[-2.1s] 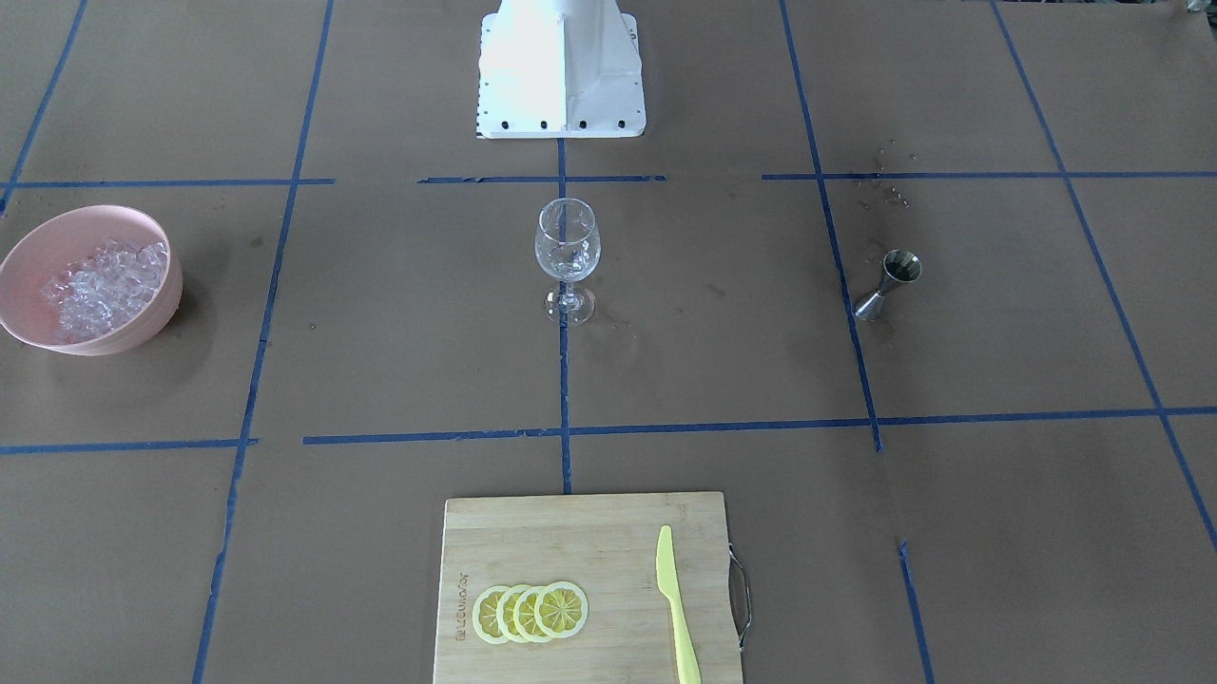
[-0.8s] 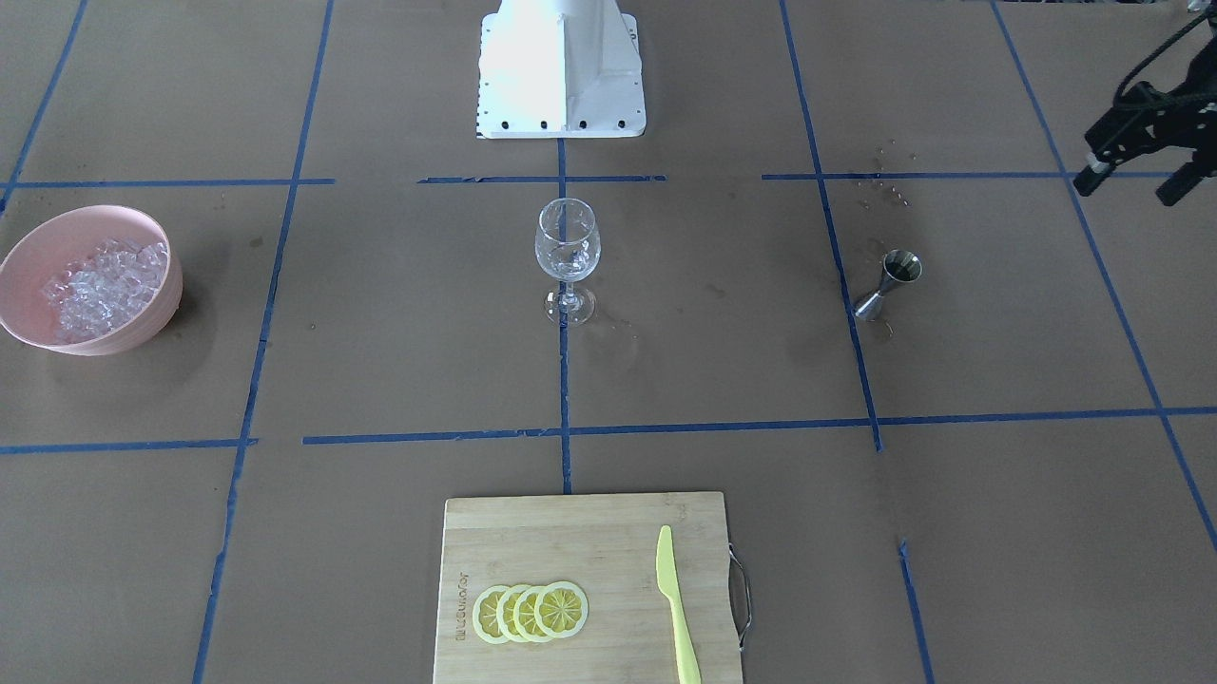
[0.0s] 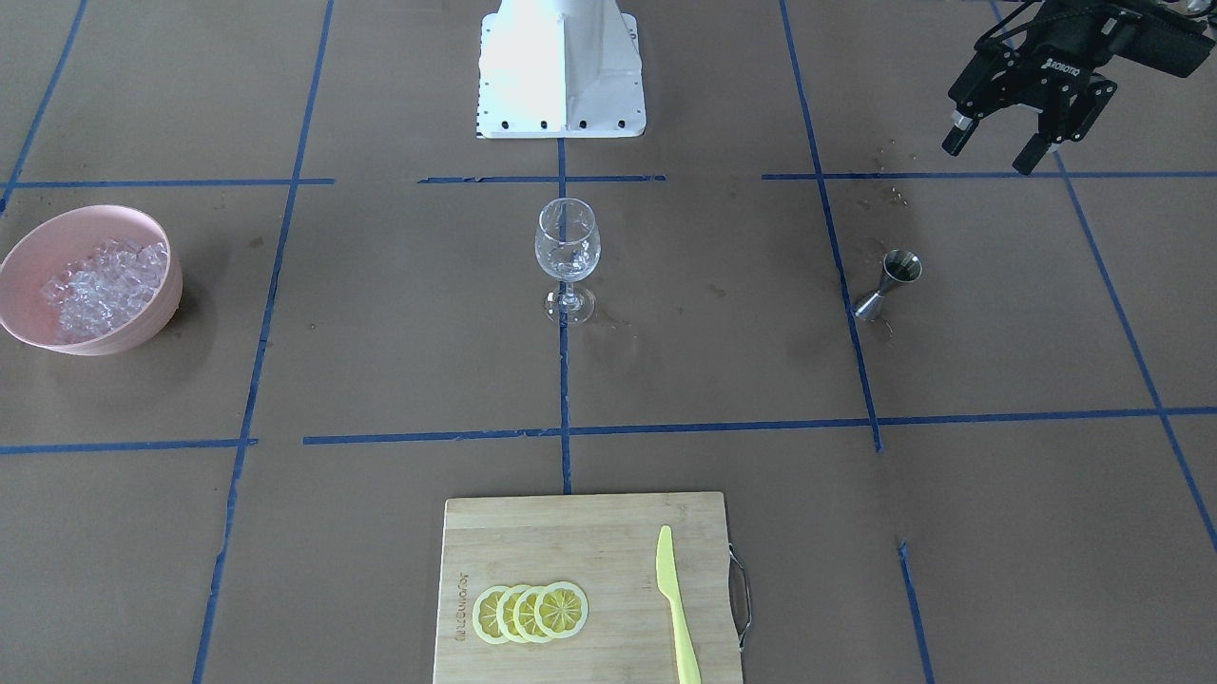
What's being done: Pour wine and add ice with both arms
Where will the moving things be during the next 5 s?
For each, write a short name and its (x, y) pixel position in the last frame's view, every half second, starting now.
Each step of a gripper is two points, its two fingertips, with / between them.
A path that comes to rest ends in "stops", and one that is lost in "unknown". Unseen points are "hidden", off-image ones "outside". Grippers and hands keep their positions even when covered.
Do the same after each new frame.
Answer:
robot's left gripper: (1016, 171)/(951, 154) (1003, 175)/(937, 162) (960, 178)/(899, 175) (942, 176)/(882, 183) (920, 209)/(861, 215) (898, 235)/(840, 241) (902, 251)/(845, 258) (907, 270)/(853, 279) (901, 287)/(851, 296) (910, 298)/(872, 306) (900, 306)/(881, 310)

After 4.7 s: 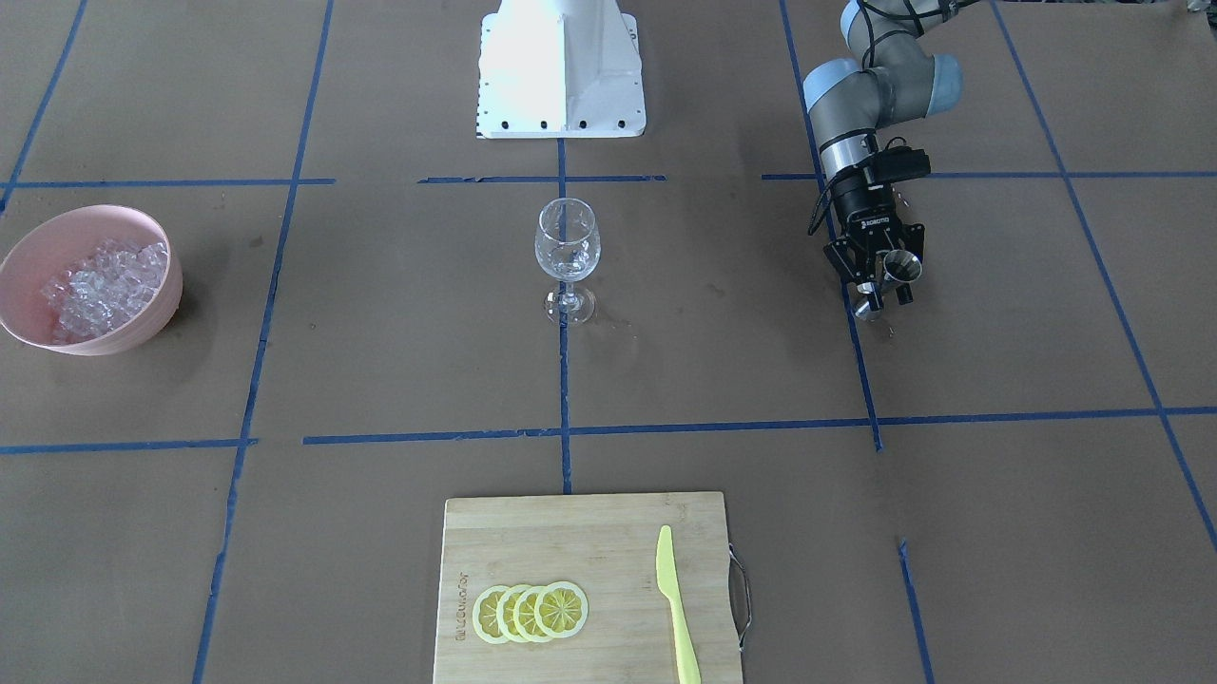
steel jigger: (888, 283) (888, 273) (888, 263) (888, 253) (859, 242) (825, 232) (788, 222) (750, 212) (706, 204) (661, 195) (637, 193)
robot's left gripper: (906, 302)/(879, 308) (896, 309)/(882, 312) (895, 303)/(882, 305) (896, 288)/(881, 290) (872, 279)/(855, 280) (833, 270)/(813, 271) (797, 264)/(777, 264) (763, 256)/(742, 255) (711, 239)/(692, 239) (658, 229)/(642, 229) (647, 229)/(635, 232)
robot's right gripper: outside outside outside outside outside outside (26, 263)/outside (52, 251)/outside (69, 253)/outside (76, 253)/(7, 249) (80, 254)/(11, 251)

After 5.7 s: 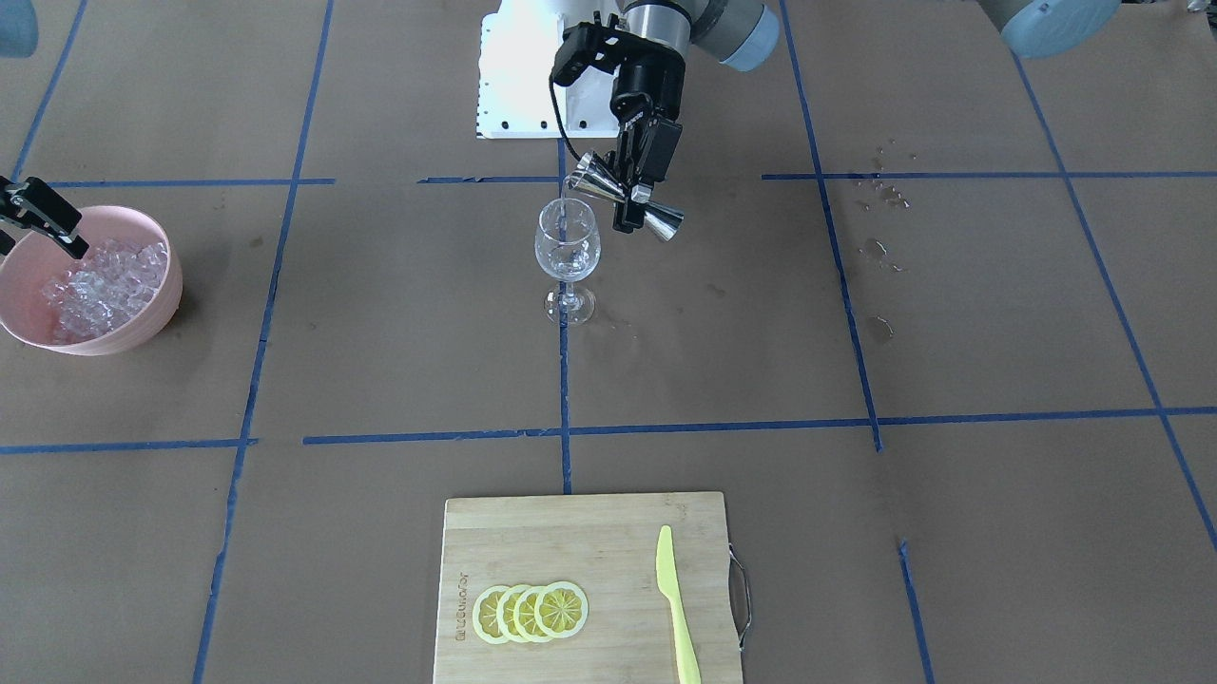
steel jigger: (624, 196) (628, 192) (633, 188) (637, 183) (642, 178) (674, 177) (711, 178) (753, 184) (791, 189) (814, 191) (826, 196)
robot's left gripper: (634, 228)/(626, 232) (637, 223)/(633, 228) (645, 218)/(645, 225) (645, 214)/(645, 222) (650, 203)/(648, 212) (682, 200)/(679, 209) (724, 204)/(718, 214) (773, 209)/(766, 219) (803, 213)/(795, 222) (826, 215)/(817, 224) (840, 222)/(828, 230)
robot's right gripper: (82, 255)/(15, 252) (89, 256)/(20, 253) (90, 256)/(22, 253) (89, 258)/(20, 255) (96, 263)/(26, 259) (105, 270)/(35, 265) (111, 281)/(58, 277) (109, 289)/(67, 285) (102, 288)/(77, 286) (101, 285)/(81, 283) (96, 273)/(76, 272)

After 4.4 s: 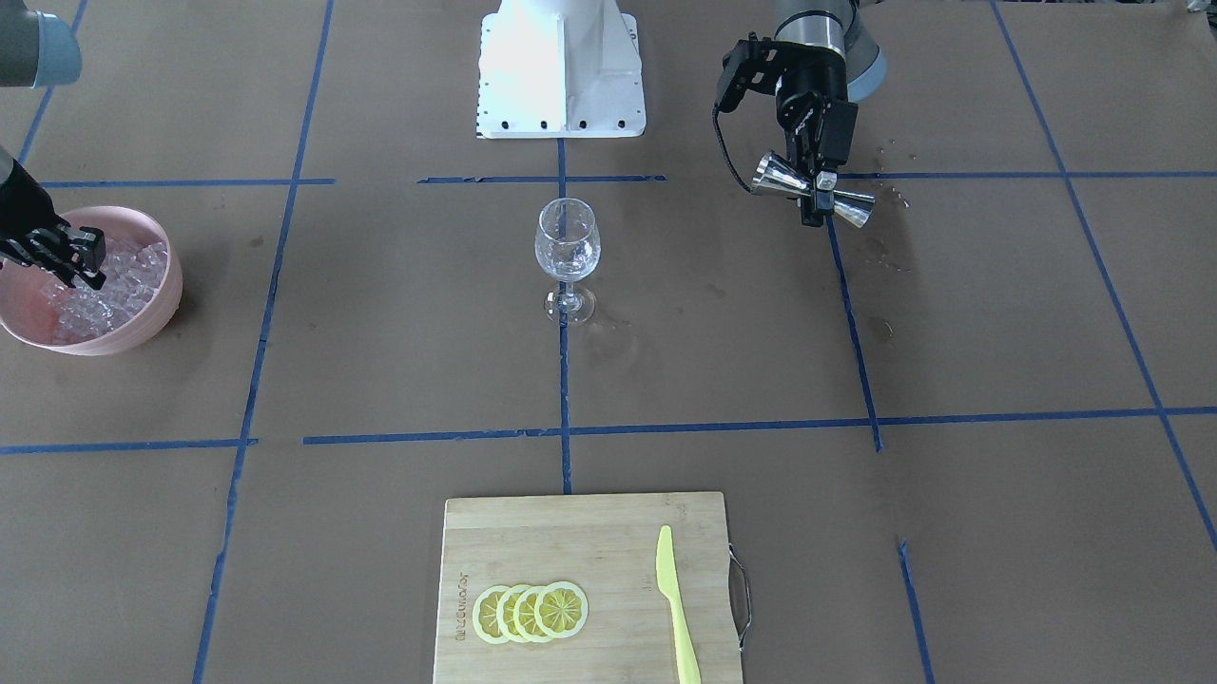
steel jigger: (812, 190) (824, 195) (836, 206) (848, 217) (862, 235) (877, 257) (892, 279) (897, 290) (900, 300) stops
clear ice cube: (89, 285) (83, 270) (76, 251) (69, 232) (104, 223) (160, 219) (215, 215) (247, 210) (276, 205) (299, 201) (314, 200)
robot's left gripper: (824, 215)/(815, 224) (839, 220)/(827, 228) (854, 237)/(838, 243) (862, 250)/(844, 252) (852, 265)/(835, 264) (863, 286)/(848, 285) (889, 310)/(875, 309) (901, 322)/(887, 322) (911, 329)/(894, 329) (928, 331)/(886, 332) (947, 326)/(879, 324)
robot's right gripper: (101, 286)/(81, 284) (98, 274)/(77, 273) (91, 258)/(70, 258) (82, 234)/(61, 237) (102, 225)/(82, 230) (164, 222)/(145, 229) (230, 216)/(211, 224) (273, 206)/(254, 215) (305, 203)/(286, 213) (312, 203)/(293, 212) (328, 201)/(309, 211)

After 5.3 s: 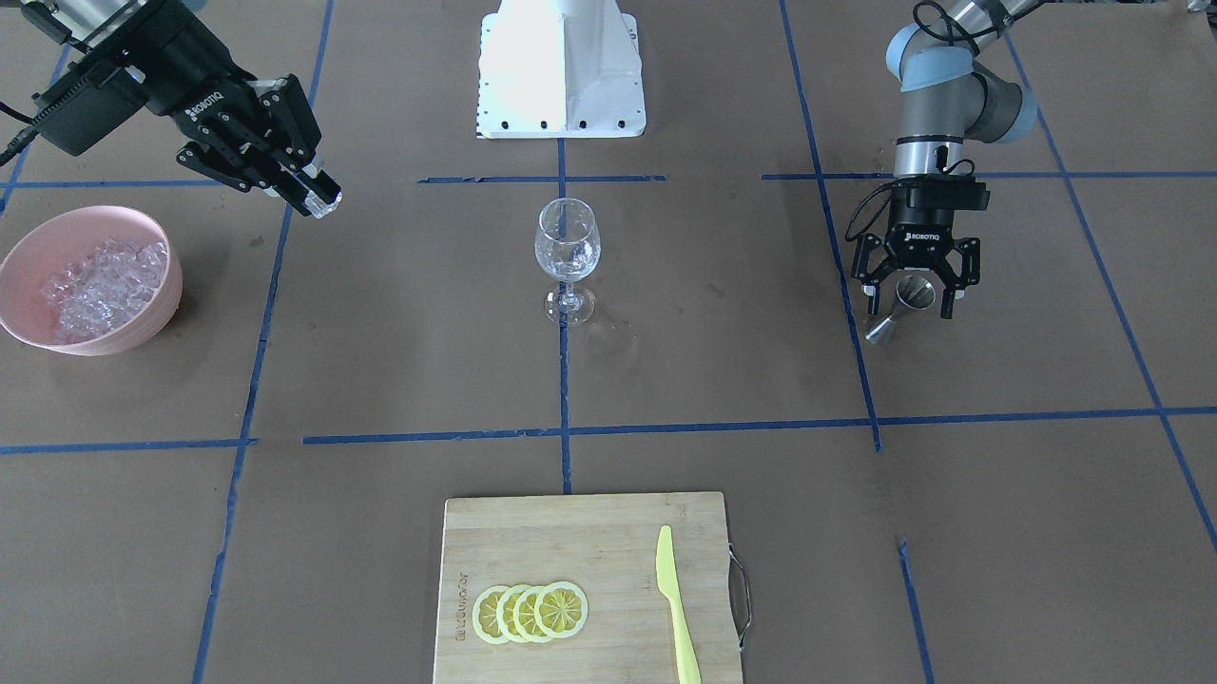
clear ice cube: (321, 200) (343, 197) (407, 186) (479, 184) (539, 188) (549, 203) (559, 222) (567, 256) stops
robot's left gripper: (943, 317)/(875, 313) (929, 283)/(863, 277) (907, 247)/(844, 243) (909, 228)/(844, 224) (954, 229)/(884, 224) (963, 230)/(893, 225) (979, 231)/(907, 227) (1013, 229)/(937, 224) (1107, 231)/(1024, 218) (1178, 242)/(1093, 227) outside/(1208, 259)
robot's right gripper: (337, 200)/(318, 210) (353, 199)/(334, 209) (417, 182)/(398, 193) (508, 177)/(488, 186) (557, 186)/(537, 194) (569, 200)/(549, 207) (579, 201)/(542, 214) (579, 196)/(508, 218) (494, 240)/(413, 254) (285, 309)/(188, 328) (73, 345)/outside

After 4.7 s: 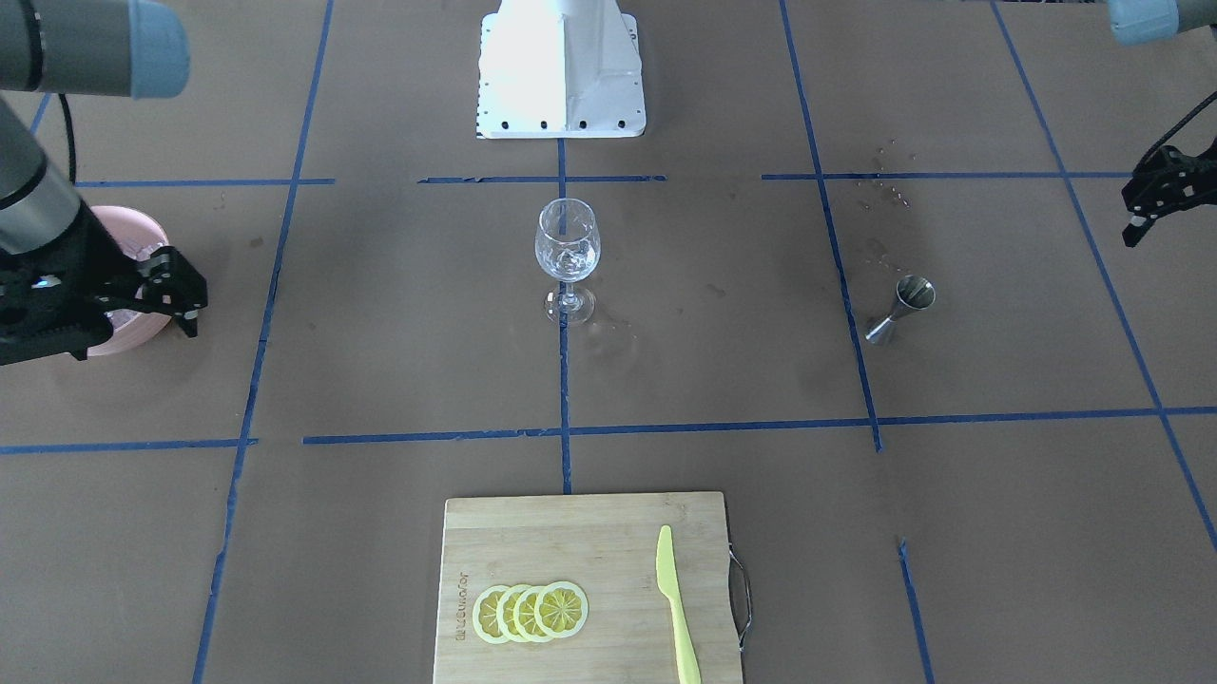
robot's left gripper: outside/(1133, 240) outside outside outside outside outside outside outside outside stops
robot's right gripper: (195, 331)/(94, 352) outside outside outside outside outside outside outside outside stops

